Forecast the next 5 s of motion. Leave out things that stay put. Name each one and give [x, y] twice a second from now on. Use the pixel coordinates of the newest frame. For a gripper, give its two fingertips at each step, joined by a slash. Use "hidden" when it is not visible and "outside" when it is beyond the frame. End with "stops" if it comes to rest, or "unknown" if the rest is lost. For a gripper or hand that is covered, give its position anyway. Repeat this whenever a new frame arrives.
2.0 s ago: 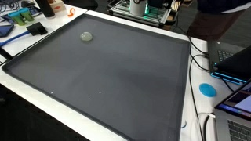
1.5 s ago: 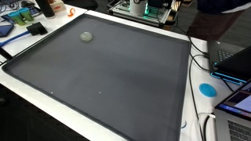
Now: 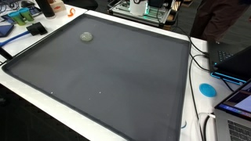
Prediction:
teal scoop: hidden hidden hidden hidden [81, 0] [76, 9] [70, 18] [67, 24] [66, 25] [63, 24] [60, 21]
gripper: outside outside outside outside outside outside/[93, 1] [79, 6]/[89, 13] [78, 11]/[87, 18] [77, 12]/[86, 18] [75, 11]/[84, 18] [73, 10]/[82, 16]

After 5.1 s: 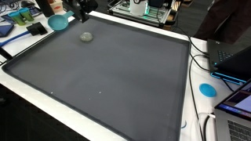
teal scoop: [59, 21] [56, 17] [53, 10] [47, 4] [43, 1] [42, 0] [44, 0] [49, 1] [54, 3] [59, 6] [62, 9]
gripper: [73, 9]/[82, 16] [70, 5]/[80, 11] [68, 0]/[78, 4] outside outside outside outside [68, 0]/outside [72, 3]/outside [75, 6]/[80, 3] [78, 8]/[82, 5]

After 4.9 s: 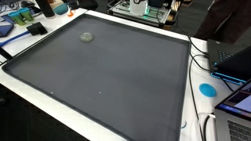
teal scoop: [62, 9] [63, 9] [63, 10] [62, 8] [58, 2] hidden hidden hidden hidden hidden hidden
gripper: [77, 8]/[82, 5] [79, 9]/[84, 6] [79, 9]/[84, 6] [77, 7]/[82, 4] [74, 1]/outside outside outside outside outside outside outside

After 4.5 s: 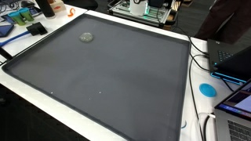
teal scoop: hidden hidden hidden [85, 23] [85, 28] [84, 31] stops
gripper: outside outside [77, 4]/[86, 3] [79, 13]/[87, 12] [78, 20]/[86, 18] [78, 23]/[86, 21] stops

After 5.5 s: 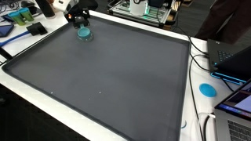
teal scoop: [84, 32] [84, 32] [85, 33] [84, 32] [84, 31] [82, 29] [79, 22] [79, 19] [79, 17] [82, 20] [87, 25]
gripper: [77, 24]/[84, 22] [77, 25]/[85, 23] [77, 25]/[84, 23] [77, 24]/[84, 22] [77, 23]/[84, 21] [76, 21]/[83, 19] [73, 14]/[82, 12] [72, 7]/[82, 7] [76, 7]/[86, 7] [82, 9]/[92, 11] [85, 12]/[95, 15]

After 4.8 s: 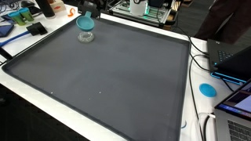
teal scoop: [85, 23] [89, 28] [92, 33] [93, 34] [90, 35] [83, 35] [72, 35] [59, 33] [48, 29] [42, 25] [43, 21]
gripper: [84, 10]/[94, 13] [87, 15]/[97, 19] [90, 19]/[99, 23] [90, 20]/[99, 24] [87, 20]/[97, 25] [82, 21]/[93, 26] [74, 22]/[85, 25] [66, 21]/[76, 24] [59, 19]/[68, 21] [58, 17]/[64, 17] [59, 15]/[64, 12]

